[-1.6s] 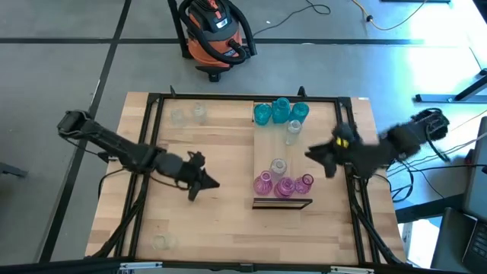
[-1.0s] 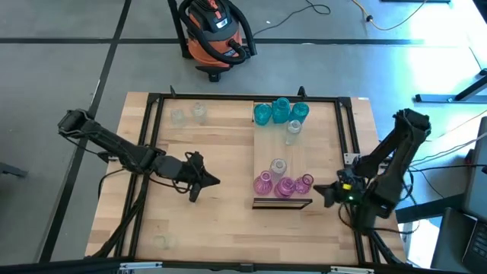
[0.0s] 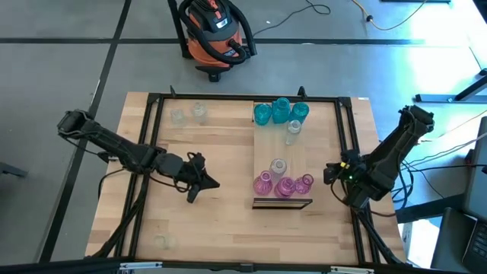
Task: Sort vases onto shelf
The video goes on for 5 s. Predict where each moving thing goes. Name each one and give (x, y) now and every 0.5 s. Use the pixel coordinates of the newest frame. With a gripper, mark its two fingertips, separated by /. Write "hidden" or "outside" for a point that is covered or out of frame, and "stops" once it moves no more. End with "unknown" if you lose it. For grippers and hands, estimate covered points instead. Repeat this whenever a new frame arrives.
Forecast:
robot's left gripper: (220, 186)/(220, 186) (233, 174)/(233, 174) (246, 164)/(246, 164) (250, 159)/(249, 166) (257, 149)/(257, 164) (260, 157)/(257, 173) (266, 164)/(261, 179) (266, 167)/(262, 183) (269, 165)/(266, 180) (269, 167)/(268, 180) (266, 172)/(265, 180)
robot's right gripper: (327, 165)/(327, 165) (327, 151)/(327, 151) (349, 112)/(349, 112) (339, 111)/(339, 111) (325, 113)/(325, 113) (326, 111)/(326, 111) (325, 111)/(325, 111) (325, 112)/(325, 112) (325, 112)/(325, 112) (324, 112)/(324, 112) (321, 115)/(321, 115)

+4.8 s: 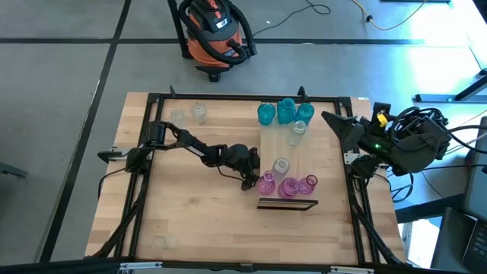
robot's left gripper: (267, 171)/(266, 180) (262, 173)/(262, 181) (254, 179)/(253, 184) (245, 182)/(244, 186) (238, 194)/(237, 197) (246, 194)/(245, 198) (247, 197)/(246, 200) (249, 198)/(249, 200) (255, 183)/(255, 186) (260, 169)/(260, 170) (254, 169)/(254, 169)
robot's right gripper: (323, 113)/(323, 113) (317, 119)/(317, 119) (314, 123)/(314, 123) (308, 129)/(308, 129) (306, 159)/(306, 159) (312, 172)/(312, 172) (339, 222)/(339, 222) (332, 209)/(332, 209) (338, 183)/(338, 183) (328, 193)/(328, 193) (333, 186)/(333, 186)

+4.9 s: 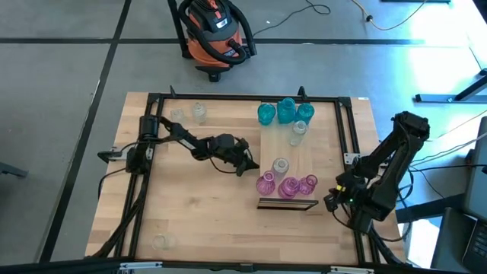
robot's left gripper: (257, 169)/(257, 169) (232, 160)/(232, 160) (219, 146)/(219, 147) (218, 146)/(218, 146) (211, 131)/(211, 131) (226, 140)/(226, 140) (215, 124)/(215, 124) (202, 105)/(202, 105) stops
robot's right gripper: (329, 190)/(329, 190) (335, 160)/(335, 160) (344, 125)/(344, 125) (303, 147)/(303, 147) (341, 92)/(341, 92) (336, 101)/(336, 101) stops

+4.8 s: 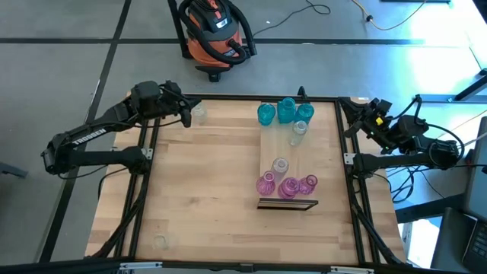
clear textured glass vase: (199, 113) (199, 113) (199, 113) (199, 113) (199, 113) hidden hidden (231, 137) (244, 137) (260, 138) (263, 138)
robot's left gripper: (202, 100)/(202, 100) (207, 107)/(208, 109) (201, 96)/(205, 104) (197, 103)/(202, 111) (196, 105)/(201, 113) (198, 120)/(199, 121) (203, 124)/(204, 125) (229, 131)/(229, 133) (243, 138)/(243, 140) (255, 137)/(255, 139) (256, 144)/(255, 146)
robot's right gripper: (338, 99)/(338, 99) (338, 99)/(338, 99) (338, 99)/(338, 99) (338, 100)/(338, 100) (338, 100)/(338, 100) (338, 100)/(338, 100) (338, 100)/(338, 100) (338, 100)/(338, 100) (339, 99)/(339, 99) (324, 111)/(324, 111) (292, 130)/(292, 129)

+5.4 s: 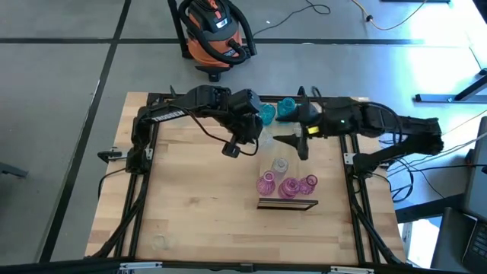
clear textured glass vase: (263, 138) (267, 135) (268, 138) (283, 123) (299, 108) (315, 106) (333, 123) (329, 131) (322, 136) (314, 137) (308, 135)
robot's left gripper: (255, 140)/(254, 143) (258, 139)/(256, 141) (261, 139)/(260, 142) (261, 136)/(259, 140) (248, 116)/(247, 123) (237, 107)/(237, 114) (241, 112)/(240, 119) (244, 108)/(244, 114) (247, 103)/(248, 110) stops
robot's right gripper: (274, 138)/(276, 122) (267, 142)/(269, 121) (261, 151)/(261, 132) (261, 147)/(262, 131) (267, 129)/(270, 113) (313, 106)/(322, 95) (320, 122)/(331, 117) (316, 130)/(328, 125) (310, 135)/(321, 128) (303, 136)/(314, 128) (298, 135)/(309, 126)

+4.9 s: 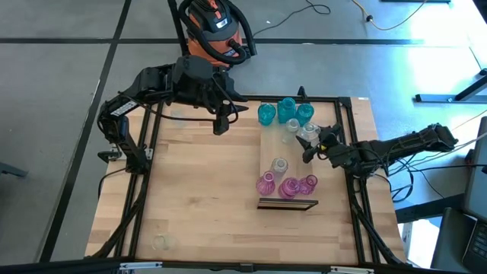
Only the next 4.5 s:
robot's left gripper: (247, 102)/(248, 108) (247, 102)/(247, 108) (247, 102)/(247, 108) (247, 102)/(247, 108) (247, 104)/(247, 110) (246, 104)/(246, 111) (247, 99)/(247, 106) (247, 99)/(247, 106) (243, 103)/(244, 109) (236, 128)/(235, 133)
robot's right gripper: (298, 135)/(309, 126) (296, 137)/(307, 127) (293, 140)/(305, 129) (294, 137)/(306, 126) (300, 130)/(313, 118) (314, 149)/(320, 142) (312, 150)/(312, 150) (307, 147)/(307, 147) (308, 143)/(308, 143) (333, 165)/(333, 165)

